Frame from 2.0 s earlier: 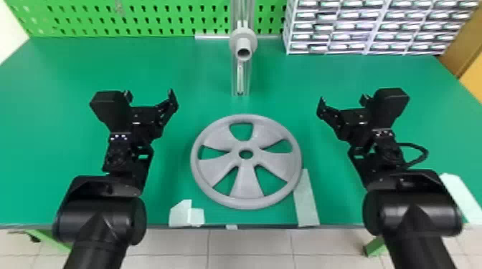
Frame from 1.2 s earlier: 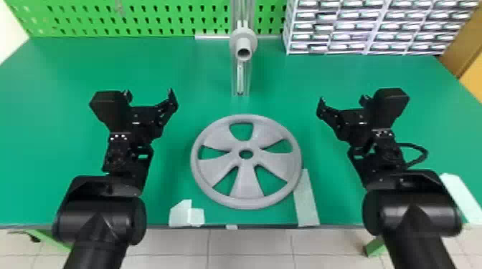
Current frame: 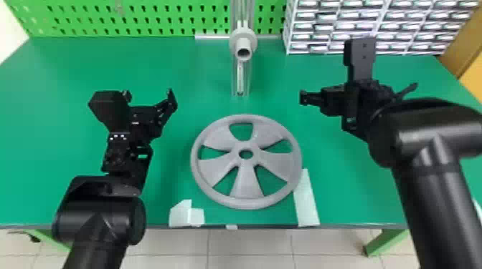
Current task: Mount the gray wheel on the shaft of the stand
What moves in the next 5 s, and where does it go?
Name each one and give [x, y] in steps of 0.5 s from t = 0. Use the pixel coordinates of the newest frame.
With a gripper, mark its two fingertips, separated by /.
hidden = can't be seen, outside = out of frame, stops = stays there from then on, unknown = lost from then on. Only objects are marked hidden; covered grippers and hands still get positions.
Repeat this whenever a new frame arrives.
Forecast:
robot's left gripper: [130, 89]/[169, 88] [130, 88]/[170, 88] [130, 88]/[170, 88] [130, 89]/[170, 89] [132, 88]/[171, 88] [134, 88]/[174, 88] [137, 88]/[176, 89] [138, 88]/[178, 89] stops
robot's right gripper: [304, 90]/[341, 85] [301, 96]/[336, 88] [298, 105]/[333, 98] [288, 109]/[323, 100] [282, 115]/[316, 106] [283, 125]/[317, 116] [288, 128]/[321, 120] [289, 129]/[322, 121] [286, 124]/[319, 117] [285, 128]/[318, 120] [287, 135]/[320, 127]

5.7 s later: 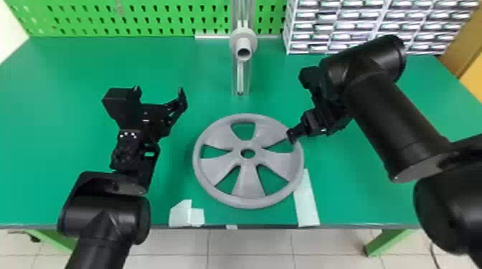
gray five-spoke wheel: [249, 160] [251, 158] [254, 153] [261, 148] [265, 148] [263, 141] [259, 132] [255, 124] [250, 118] stops
robot's left gripper: [141, 85]/[181, 87] [141, 84]/[181, 86] [141, 84]/[181, 86] [141, 84]/[181, 86] [141, 84]/[181, 87] [141, 84]/[181, 87] [135, 86]/[176, 88] [133, 86]/[174, 87] [128, 85]/[170, 85] [121, 89]/[166, 87] [127, 97]/[171, 95]
robot's right gripper: [293, 140]/[326, 132] [294, 139]/[327, 131] [299, 140]/[321, 135] [305, 139]/[315, 137] [309, 136]/[313, 136] [307, 129]/[310, 128] [302, 119]/[305, 118] [298, 109]/[302, 108] [294, 103]/[298, 102] [294, 96]/[297, 95] [297, 102]/[300, 101]

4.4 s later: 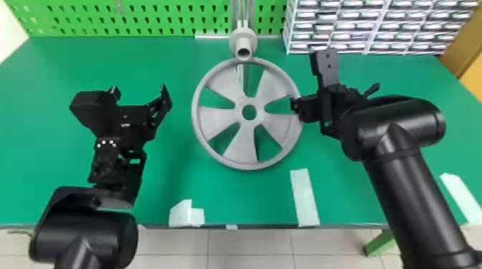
gray five-spoke wheel: [247, 113] [249, 113] [253, 125] [256, 136] [258, 140] [259, 127] [260, 113] [257, 101] [255, 89] [250, 78] [245, 72]
robot's left gripper: [118, 86]/[163, 84] [126, 96]/[171, 95] [126, 93]/[171, 91] [125, 91]/[171, 89] [124, 96]/[171, 94] [136, 107]/[183, 103] [142, 99]/[190, 96] [152, 101]/[196, 98] [166, 106]/[207, 104] [175, 115]/[212, 113] [176, 119]/[210, 115]
robot's right gripper: [293, 97]/[297, 96] [297, 98]/[300, 98] [300, 113]/[303, 112] [304, 123]/[308, 122] [309, 129]/[313, 128] [311, 113]/[315, 112] [316, 97]/[320, 96] [316, 85]/[320, 84] [316, 73]/[321, 73] [313, 65]/[318, 64] [310, 59]/[315, 59]

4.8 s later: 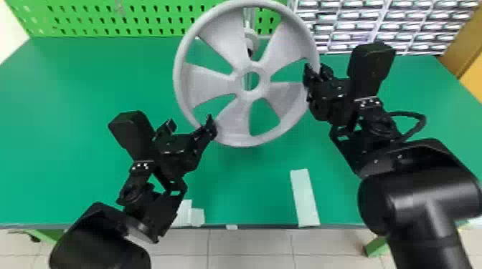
gray five-spoke wheel: [247, 72] [243, 71] [239, 69] [237, 67] [235, 66] [234, 66] [237, 59] [240, 47] [242, 45] [245, 44] [248, 43]
robot's left gripper: [176, 120]/[211, 116] [174, 115]/[209, 111] [174, 108]/[206, 102] [175, 106]/[199, 100] [172, 96]/[196, 91] [168, 93]/[191, 88] [171, 83]/[192, 78] [168, 64]/[190, 59] [168, 60]/[190, 55] [169, 57]/[191, 52] [176, 54]/[198, 49]
robot's right gripper: [311, 61]/[316, 60] [307, 59]/[312, 58] [304, 57]/[309, 56] [302, 57]/[307, 56] [301, 60]/[306, 60] [301, 62]/[306, 62] [303, 56]/[307, 56] [308, 50]/[313, 50] [310, 53]/[316, 53] stops

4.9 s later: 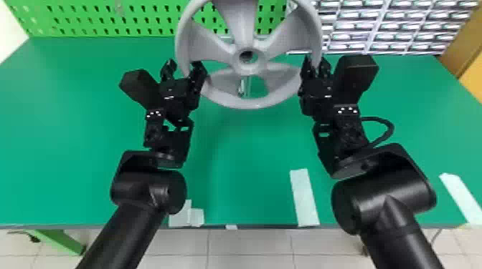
robot's left gripper: [175, 53]/[197, 49] [176, 53]/[198, 49] [174, 54]/[196, 50] [174, 51]/[196, 48] [168, 51]/[190, 48] stops
robot's right gripper: [312, 55]/[317, 55] [315, 53]/[320, 53] [312, 53]/[318, 53] [315, 49]/[320, 48] [311, 49]/[317, 49] [310, 51]/[316, 51] [310, 52]/[316, 52] [311, 52]/[317, 52] [313, 50]/[318, 50] [318, 48]/[323, 48] [320, 48]/[325, 48]

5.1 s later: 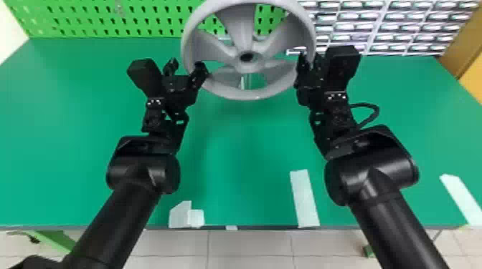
robot's right gripper: [319, 48]/[325, 48] [314, 49]/[319, 49] [313, 49]/[319, 48] [306, 50]/[311, 50] [303, 54]/[308, 54] [306, 57]/[311, 57] [308, 53]/[313, 53] [307, 53]/[313, 53] [309, 54]/[315, 54] [312, 49]/[317, 49] [312, 47]/[318, 47]

